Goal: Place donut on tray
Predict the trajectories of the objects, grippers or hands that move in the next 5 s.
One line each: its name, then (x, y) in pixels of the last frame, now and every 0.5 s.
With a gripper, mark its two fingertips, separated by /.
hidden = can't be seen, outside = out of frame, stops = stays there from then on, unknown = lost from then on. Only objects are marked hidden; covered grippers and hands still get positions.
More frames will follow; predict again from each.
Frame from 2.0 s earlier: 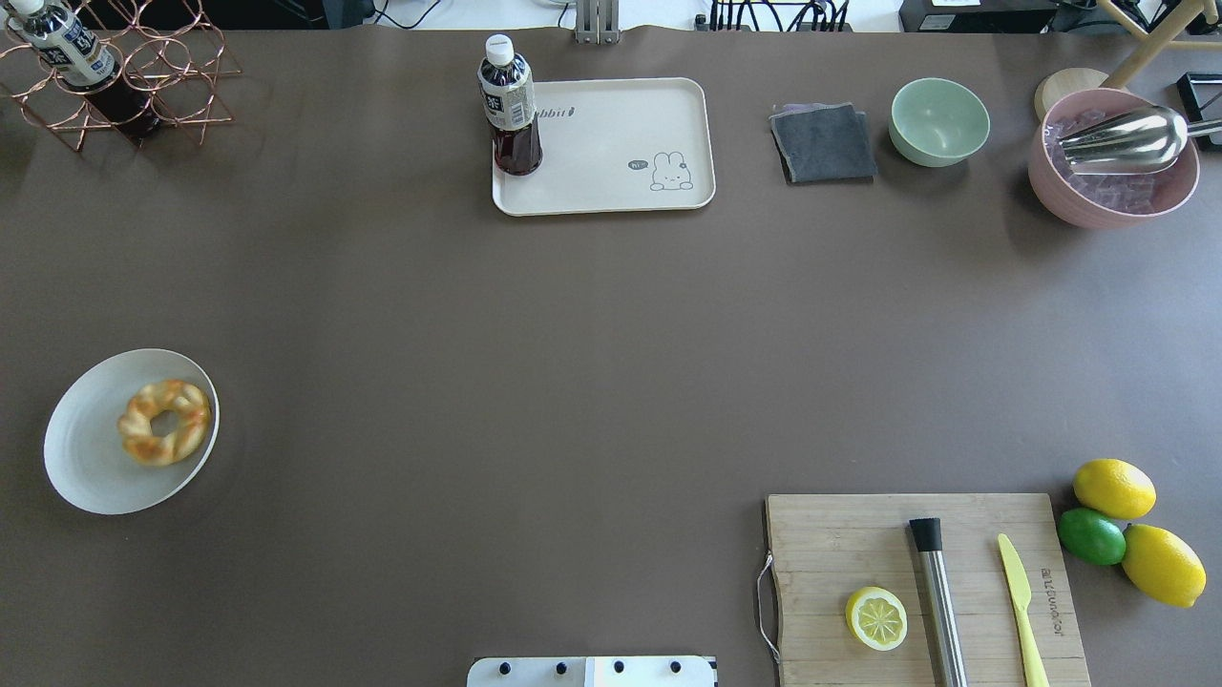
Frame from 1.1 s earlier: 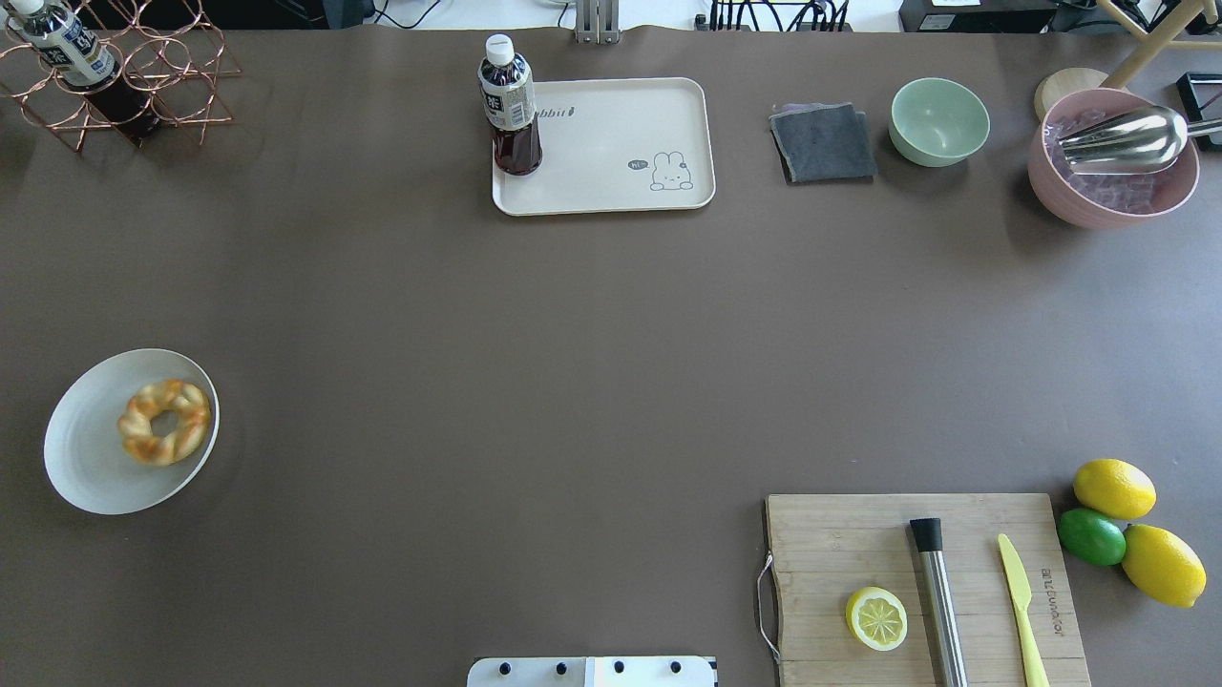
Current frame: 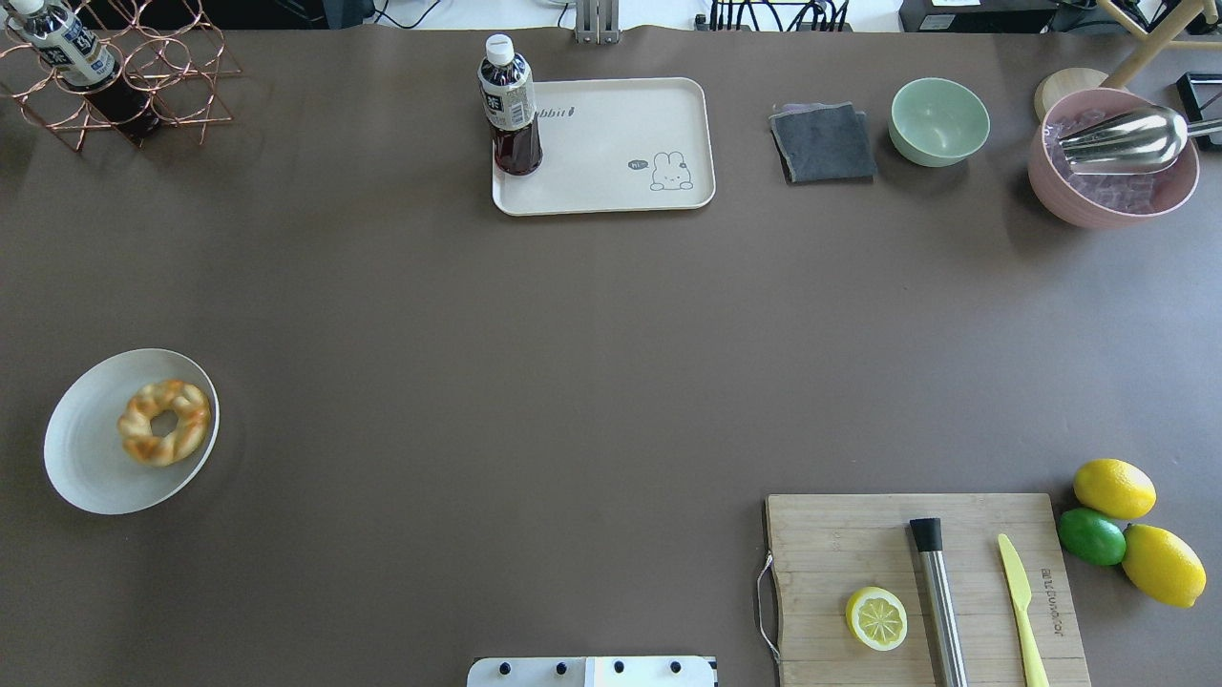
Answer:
white round plate: (132, 431) (132, 431) (132, 431) (132, 431) (132, 431) (132, 431) (132, 431) (133, 432) (141, 432) (154, 418) (206, 376)
golden twisted donut: (164, 422) (164, 422) (164, 422) (164, 422) (164, 422) (164, 422) (164, 422) (165, 422) (173, 422) (188, 406) (239, 364)
robot's left gripper: outside outside outside outside outside/(60, 337) (32, 382)/(85, 384) (51, 393)/(88, 395) (66, 399)/(89, 402) (75, 406)/(78, 407) (89, 405)/(90, 405) (131, 374)/(133, 374)

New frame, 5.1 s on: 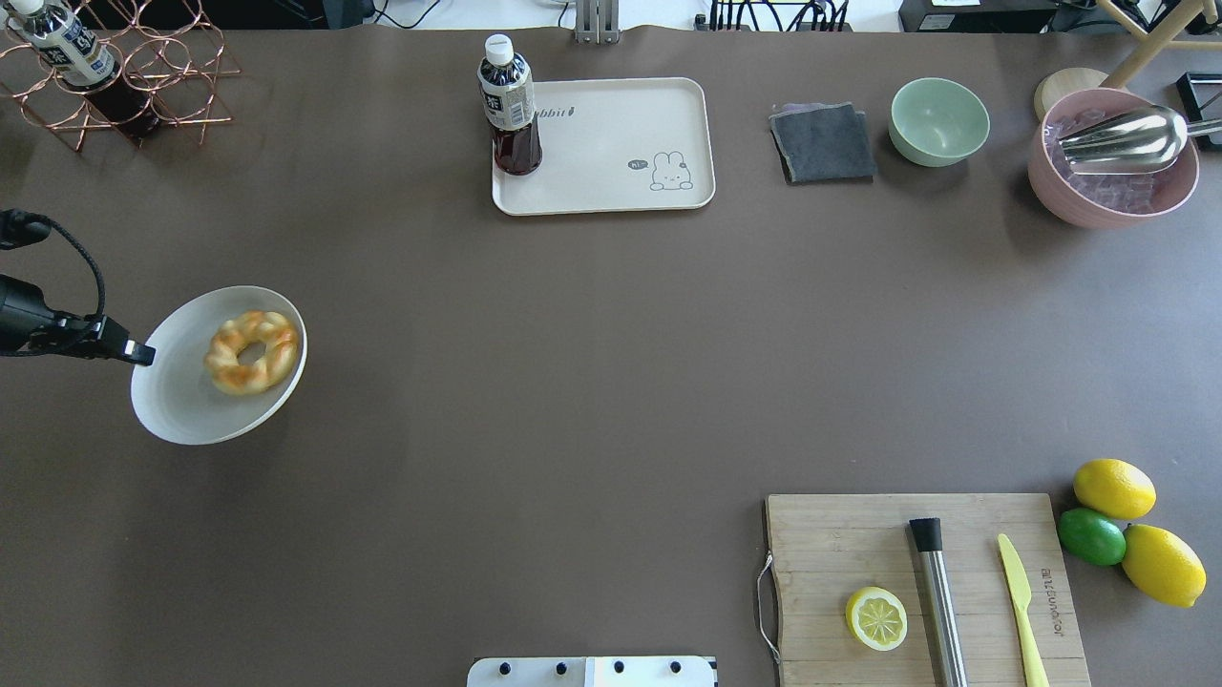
white round plate: (220, 365) (307, 293) (429, 222) (513, 236) (592, 268) (629, 289) (633, 291) (637, 294) (638, 295) (637, 286) (640, 272)
golden twisted donut: (252, 353) (336, 280) (454, 205) (534, 216) (607, 245) (642, 264) (646, 266) (649, 268) (650, 268) (649, 263) (651, 255)
robot's left gripper: (155, 353)/(157, 353) (256, 269)/(258, 269) (369, 223)/(372, 223) (476, 264)/(479, 264) (526, 289)/(530, 289) (540, 301)/(542, 300) (540, 302)/(543, 301) (541, 302)/(544, 301) (540, 302)/(543, 302) (526, 302)/(553, 296) (498, 303)/(574, 287)
robot's right gripper: outside outside (1092, 200)/(1159, 207) (982, 208)/(1052, 215) (808, 218)/(879, 236) (728, 246)/(801, 270) (710, 274)/(756, 290) (707, 285)/(747, 298) (726, 291)/(729, 292) stops

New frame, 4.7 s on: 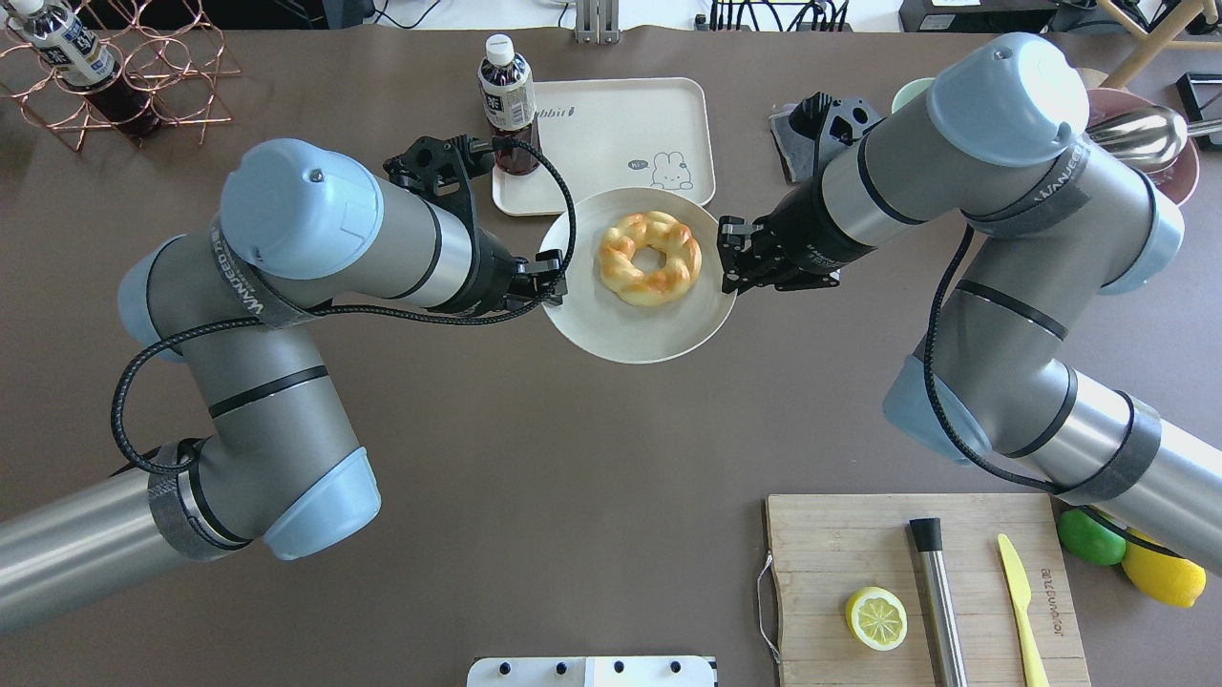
white round plate: (638, 275) (642, 269) (693, 223) (675, 167) (647, 115) (631, 124) stops
golden twisted donut: (649, 258) (653, 253) (704, 211) (685, 157) (656, 108) (640, 116) (638, 128) (644, 134) stops
robot's left gripper: (510, 303)/(566, 291) (497, 304)/(573, 288) (496, 302)/(572, 285) (492, 293)/(568, 277) (487, 287)/(563, 270) (482, 278)/(558, 261) (480, 273)/(555, 256) (472, 259)/(548, 240) (409, 209)/(489, 193) (242, 160)/(333, 162) outside/(32, 155)
robot's right gripper: (726, 284)/(729, 285) (740, 276)/(743, 277) (776, 240)/(779, 241) (765, 153)/(768, 154) (715, 130)/(718, 131) (693, 139)/(695, 140) (685, 131)/(702, 137) (676, 93)/(733, 115) (800, 96)/(871, 115) (1039, 153)/(1122, 147) outside

